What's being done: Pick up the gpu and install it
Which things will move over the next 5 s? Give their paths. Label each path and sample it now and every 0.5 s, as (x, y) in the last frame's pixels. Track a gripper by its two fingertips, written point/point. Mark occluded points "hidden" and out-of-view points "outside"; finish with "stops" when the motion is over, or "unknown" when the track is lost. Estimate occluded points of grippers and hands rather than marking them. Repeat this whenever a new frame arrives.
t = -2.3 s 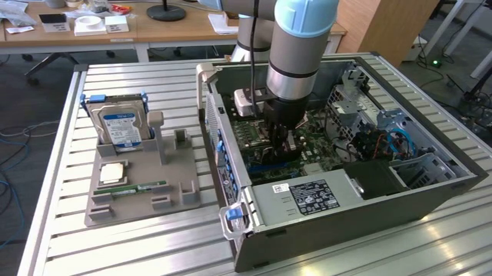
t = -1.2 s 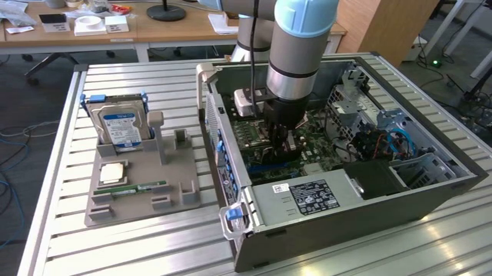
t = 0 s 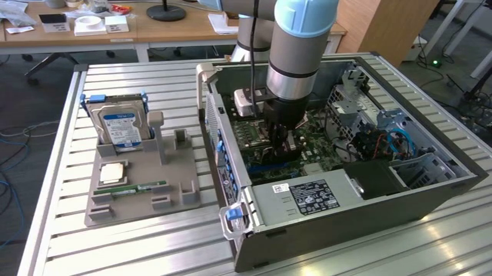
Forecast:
gripper: (271, 152)/(273, 157) (271, 152)/(273, 157) (271, 151)/(273, 158) (270, 148)/(275, 161) (269, 145)/(276, 163) (268, 142)/(277, 164) (269, 140)/(278, 163) (269, 140)/(278, 162) (269, 140)/(278, 162) (269, 141)/(277, 162) (270, 145)/(276, 159)

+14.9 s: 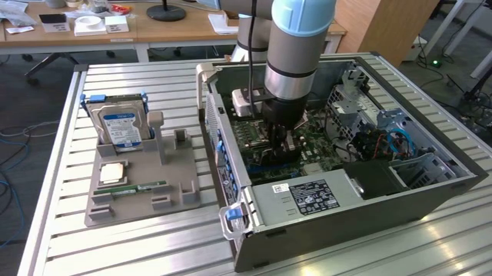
gripper: (269, 152)/(272, 158) (269, 152)/(272, 158) (269, 152)/(272, 158) (269, 152)/(272, 158) (269, 152)/(272, 158) (269, 152)/(272, 158) (268, 148)/(273, 161) (267, 146)/(274, 163) (268, 145)/(275, 162) (269, 142)/(276, 159) (270, 138)/(277, 155)

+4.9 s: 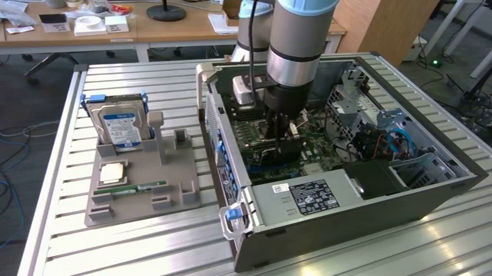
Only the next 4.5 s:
gripper: (269, 138)/(276, 156) (271, 134)/(278, 151) (272, 129)/(280, 146) (273, 125)/(281, 142) (275, 121)/(282, 139) (275, 120)/(283, 137) (275, 119)/(283, 137) stops

